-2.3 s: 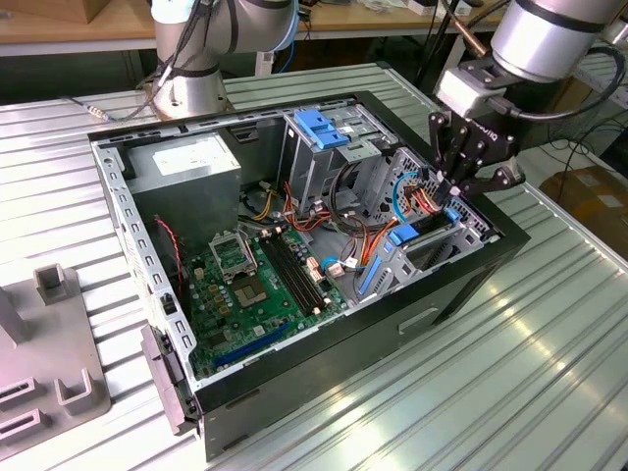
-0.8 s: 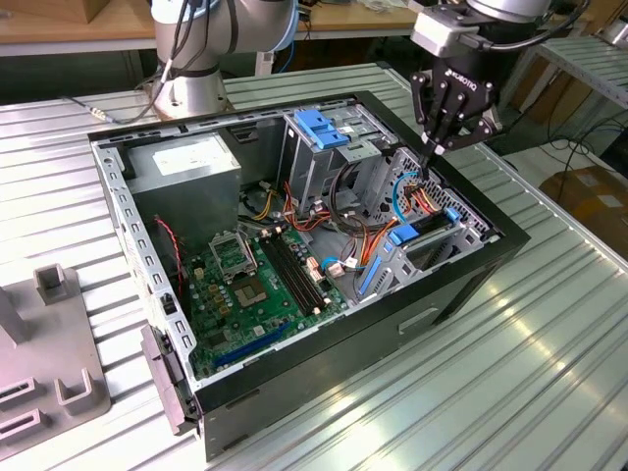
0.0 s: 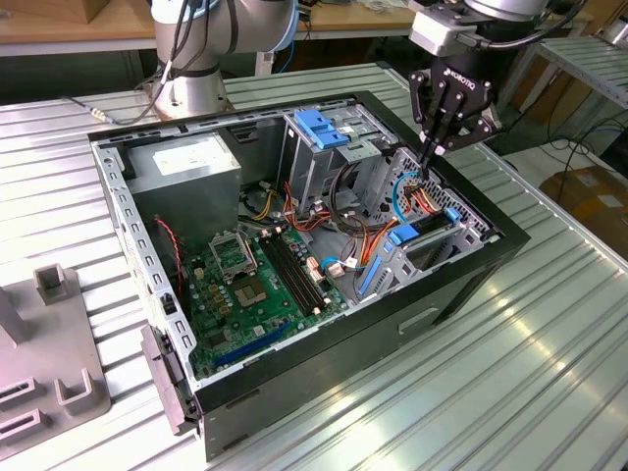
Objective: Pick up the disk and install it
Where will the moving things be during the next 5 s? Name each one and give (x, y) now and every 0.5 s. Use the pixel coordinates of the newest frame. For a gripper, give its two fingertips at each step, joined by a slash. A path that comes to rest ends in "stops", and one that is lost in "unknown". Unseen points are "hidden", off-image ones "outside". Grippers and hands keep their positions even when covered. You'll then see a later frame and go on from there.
gripper: (428, 161)/(431, 164) (426, 160)/(430, 163) (427, 163)/(431, 166) (424, 165)/(433, 171) (424, 169)/(432, 175) (427, 172)/(430, 174) (432, 180)/(436, 182) (430, 188)/(434, 191) (429, 198)/(433, 200) (429, 201)/(432, 204) (430, 202)/(434, 205)

